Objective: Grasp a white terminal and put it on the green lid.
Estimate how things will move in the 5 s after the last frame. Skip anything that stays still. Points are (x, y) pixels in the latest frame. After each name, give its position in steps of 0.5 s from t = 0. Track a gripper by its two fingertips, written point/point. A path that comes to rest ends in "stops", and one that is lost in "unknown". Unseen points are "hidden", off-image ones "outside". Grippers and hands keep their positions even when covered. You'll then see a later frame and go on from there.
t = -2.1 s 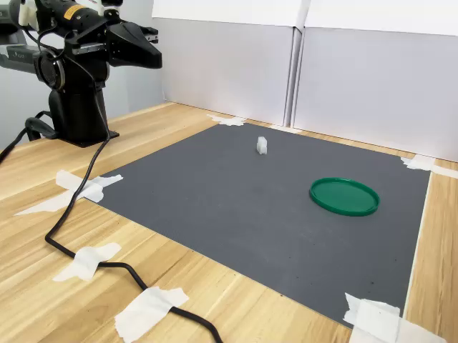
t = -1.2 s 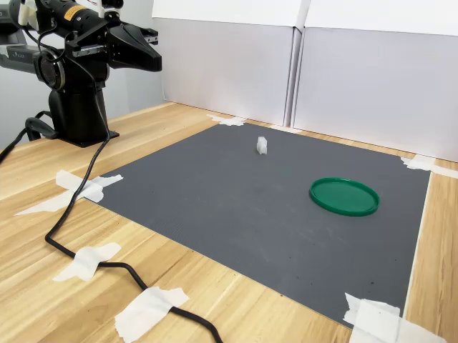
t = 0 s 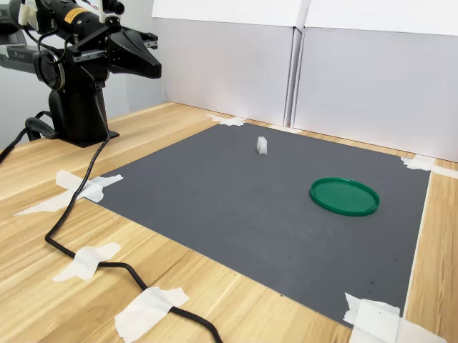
black robot gripper: (158, 73)/(160, 69) (154, 49)/(157, 46) (160, 66)/(170, 59) (167, 83)/(184, 72) (182, 98)/(201, 85) (213, 109)/(226, 98) (243, 120)/(250, 110) (261, 129)/(264, 120) (262, 134)/(265, 125) (262, 138)/(266, 128) (263, 132)/(267, 123)

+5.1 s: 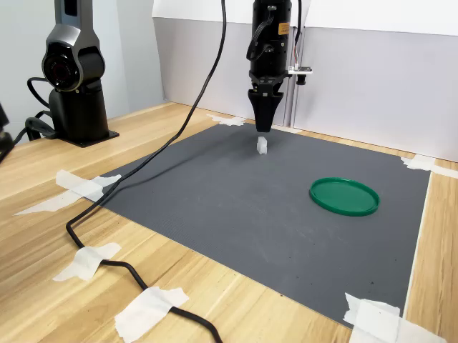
white terminal: (262, 145) (262, 145) (262, 145) hidden (270, 144) (308, 129) (320, 149) (332, 169) (344, 189) stops
black robot gripper: (263, 131)/(267, 122) (258, 136)/(263, 127) (260, 150)/(265, 141) (259, 154)/(264, 145) (269, 148)/(271, 144) (307, 134)/(308, 129) (319, 154)/(320, 150) (331, 175)/(332, 170) (343, 196)/(344, 190) (302, 136)/(307, 130) (246, 97)/(252, 90)

